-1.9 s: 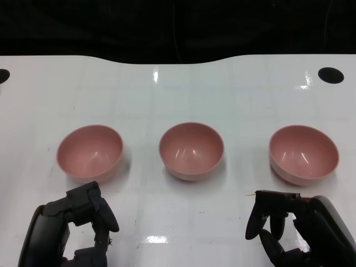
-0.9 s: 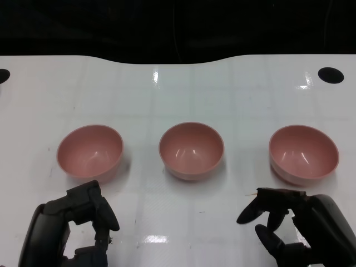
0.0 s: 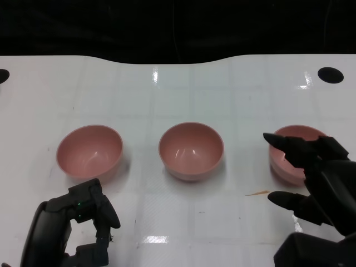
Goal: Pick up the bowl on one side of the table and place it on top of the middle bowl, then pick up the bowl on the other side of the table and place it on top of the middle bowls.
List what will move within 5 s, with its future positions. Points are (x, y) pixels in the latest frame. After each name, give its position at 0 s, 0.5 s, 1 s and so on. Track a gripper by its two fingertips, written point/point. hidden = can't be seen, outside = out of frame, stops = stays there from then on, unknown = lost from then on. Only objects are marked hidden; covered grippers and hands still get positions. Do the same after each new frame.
pink bowl: (304, 155) (304, 155) (304, 155) (305, 154) (305, 149) (290, 113) (244, 97) (205, 112) (200, 139) (201, 154) (194, 150)
left gripper: (105, 222)/(118, 226) (106, 220)/(120, 225) (108, 220)/(122, 225) (110, 220)/(124, 226) (112, 220)/(126, 225) (112, 220)/(126, 225) (113, 221)/(127, 226) (115, 222)/(129, 227) (117, 222)/(131, 227) (118, 224)/(133, 229) (120, 225)/(135, 230)
right gripper: (268, 196)/(263, 135) (280, 188)/(275, 127) (289, 189)/(282, 136) (290, 187)/(281, 154) (289, 179)/(284, 156) (272, 150)/(269, 133) (233, 140)/(230, 123) (201, 154)/(197, 135) (198, 172)/(188, 153) (198, 188)/(184, 170) (185, 180)/(167, 152)

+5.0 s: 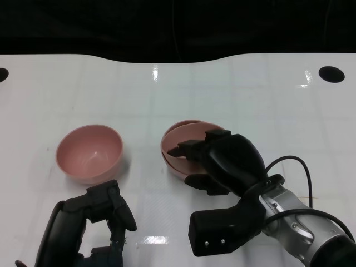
left gripper: (120, 225)/(135, 230) (120, 225)/(135, 229) (121, 224)/(136, 228) (120, 224)/(135, 229) (119, 224)/(134, 229) (117, 221)/(132, 226) (117, 217)/(132, 218) (127, 224)/(136, 185) (109, 211)/(117, 152) (104, 200)/(112, 140) (103, 194)/(112, 144)
right gripper: (185, 180)/(167, 152) (180, 185)/(159, 131) (188, 198)/(167, 145) (188, 193)/(168, 136) (190, 187)/(173, 126) (211, 194)/(196, 151) (242, 205)/(226, 192) (266, 215)/(249, 221) (269, 217)/(253, 230) (267, 216)/(251, 228) (265, 215)/(250, 226)

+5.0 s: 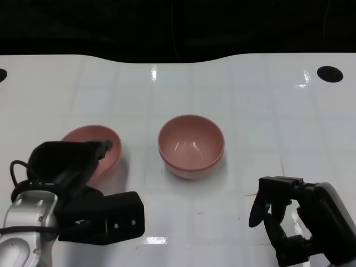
pink bowl: (90, 154) (91, 154) (86, 143) (119, 128) (151, 113) (178, 105) (186, 127) (191, 141) stops
left gripper: (103, 194)/(112, 144) (103, 195)/(115, 163) (100, 177)/(98, 157) (126, 165)/(126, 145) (152, 153)/(154, 134) (174, 147)/(178, 127) (176, 160)/(187, 141) (181, 170)/(201, 143) (186, 180)/(215, 132) (184, 196)/(211, 133) (180, 200)/(202, 130)
right gripper: (265, 215)/(250, 226) (265, 219)/(250, 231) (265, 219)/(250, 231) (264, 220)/(249, 233) (264, 222)/(249, 234) stops

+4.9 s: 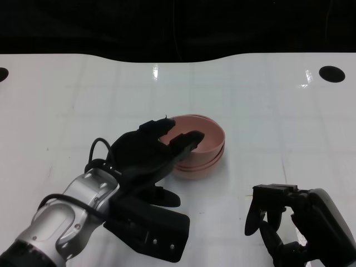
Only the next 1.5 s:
left gripper: (180, 202)/(204, 134) (179, 189)/(194, 115) (159, 195)/(172, 153) (122, 215)/(144, 207)

